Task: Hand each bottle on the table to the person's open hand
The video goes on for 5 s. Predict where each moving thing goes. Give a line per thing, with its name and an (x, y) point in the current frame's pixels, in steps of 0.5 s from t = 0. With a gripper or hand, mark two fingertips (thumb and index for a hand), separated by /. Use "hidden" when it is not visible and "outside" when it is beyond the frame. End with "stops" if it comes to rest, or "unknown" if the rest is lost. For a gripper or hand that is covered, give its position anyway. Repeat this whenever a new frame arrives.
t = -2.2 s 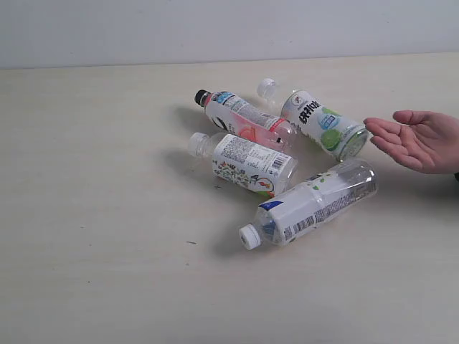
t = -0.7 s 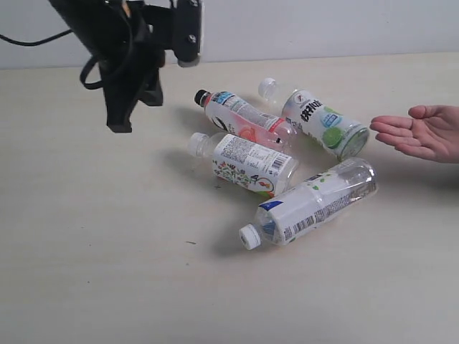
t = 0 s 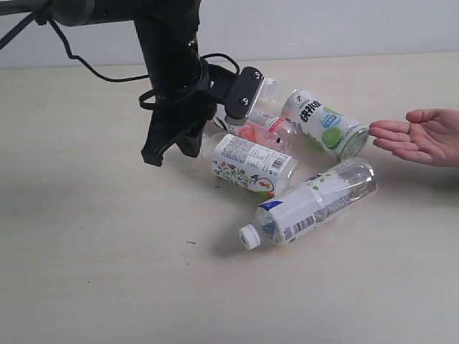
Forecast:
bottle with white floral label: (247, 163) (247, 163) (247, 164) (247, 164) (247, 165) (246, 167) (243, 157) (273, 120) (332, 91) (418, 86) (434, 104)
person's hand: (407, 116)/(369, 125) (405, 116)/(369, 125) (405, 117)/(369, 125) (405, 118)/(369, 126) (404, 119)/(369, 126) (403, 119)/(369, 125) (404, 119)/(369, 125) (404, 119)/(369, 125) (405, 121)/(370, 128) (406, 125)/(371, 133) (407, 129)/(373, 137)
robot's left gripper: (195, 152)/(195, 152) (230, 115)/(209, 151) (245, 128)/(220, 174) (250, 140)/(227, 184) (250, 147)/(228, 191) (246, 154)/(230, 186) (245, 140)/(229, 174) (249, 117)/(249, 154) (308, 108)/(348, 135) (412, 81)/outside (430, 128)/outside

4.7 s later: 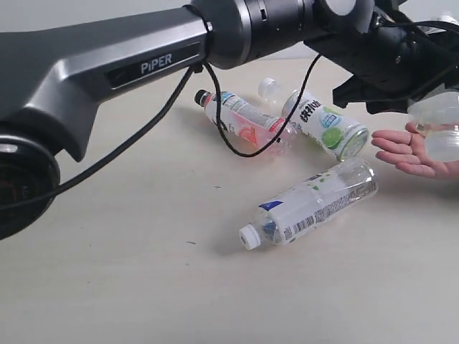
bottle with white floral label: (436, 97) (433, 109) (430, 126) (431, 132) (432, 134) (432, 135) (438, 137) (443, 138) (439, 128) (445, 120) hidden
person's hand: (406, 127)/(372, 134) (407, 130)/(373, 139) (409, 134)/(375, 143) (410, 136)/(376, 145) (410, 136)/(377, 145) (410, 136)/(377, 145) (413, 133)/(378, 145) (416, 130)/(378, 145) (420, 115)/(387, 124) (433, 100)/(404, 110) outside
robot's left gripper: (438, 113)/outside (436, 138)/outside (438, 160)/outside (440, 164)/outside (442, 165)/outside (442, 164)/outside (437, 166)/outside (434, 167)/outside (429, 112)/outside (406, 85)/(415, 84) (355, 107)/(356, 107)

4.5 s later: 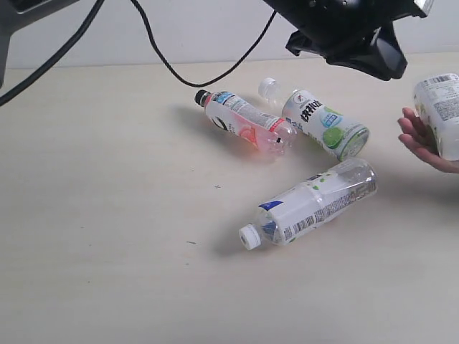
clear bottle with blue and white label: (313, 204) (313, 204) (313, 204) (313, 204) (313, 204) (313, 204) (313, 204) (313, 204) (313, 204) (308, 199) (303, 197)
person's hand: (433, 100)/(404, 110) outside outside outside outside (453, 94)/(437, 115) (431, 92)/(405, 116) (424, 95)/(388, 113) (425, 98)/(386, 113) (424, 100)/(386, 114) (422, 102)/(386, 115)
robot's left gripper: (406, 85)/(415, 84) (355, 107)/(356, 107) (311, 138)/(312, 138) (274, 108)/(274, 108) (271, 107)/(272, 107) (271, 107)/(271, 108) (293, 113)/(293, 113) (299, 151)/(326, 191) (296, 168)/(328, 213) (289, 192)/(320, 237) (285, 206)/(308, 241)

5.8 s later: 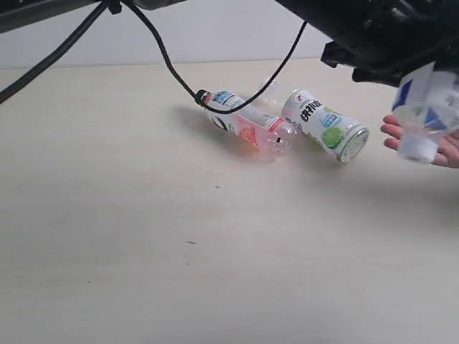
clear bottle with blue and white label: (432, 85) (448, 82) (443, 111) (443, 130) (446, 133) (449, 135) (451, 133) (453, 126) (454, 113) (453, 99) hidden
person's hand: (420, 106)/(384, 119) (422, 115)/(389, 128) (430, 128)/(394, 142) (435, 143)/(399, 160) (436, 143)/(400, 161) (437, 143)/(401, 161) (442, 132)/(409, 147) (451, 112)/(424, 123) (456, 108)/(431, 119) (458, 105)/(437, 116) outside
robot's left gripper: (439, 90)/outside outside outside outside outside outside outside (452, 167)/outside (420, 150)/outside (378, 107)/(380, 105) (309, 82)/(309, 82)

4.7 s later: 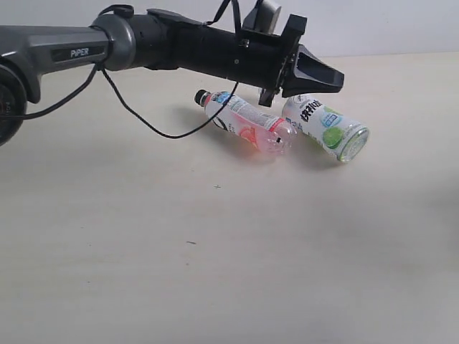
person's hand: outside outside outside outside (443, 121)/(410, 140) (410, 137)/(373, 150) (399, 142)/(361, 153) (399, 145)/(362, 155) stops
robot's left gripper: (357, 98)/(358, 97) (270, 84)/(270, 84) (192, 76)/(192, 76) (160, 82)/(160, 82) (192, 102)/(192, 103) (202, 99)/(202, 99) (240, 97)/(231, 113) (257, 89)/(233, 135) (262, 96)/(239, 141) (264, 105)/(243, 148) (266, 99)/(246, 143)

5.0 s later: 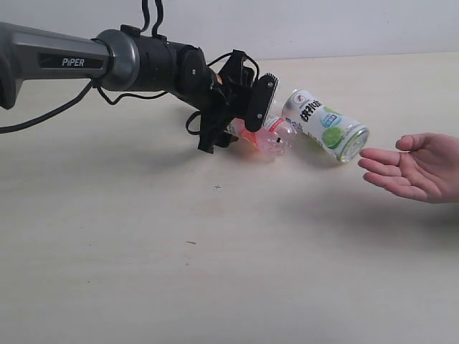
pink bottle with black cap: (248, 122) (248, 121) (246, 114) (245, 99) (278, 112) (383, 124) (435, 88) (448, 95) (437, 135) (436, 144) (436, 153)
person's hand: (396, 145)/(360, 153) (396, 146)/(359, 153) (395, 148)/(359, 156) (398, 147)/(362, 156) (398, 146)/(362, 156) (399, 145)/(363, 154) (400, 143)/(366, 152) (399, 142)/(368, 151) (399, 144)/(369, 153) (402, 148)/(371, 158) (405, 152)/(373, 162)
robot's left gripper: (266, 99)/(246, 143) (266, 101)/(247, 144) (263, 108)/(250, 137) (256, 86)/(251, 118) (270, 103)/(276, 138) (366, 126)/(413, 148) outside outside (435, 159)/outside (435, 168)/outside (438, 175)/outside

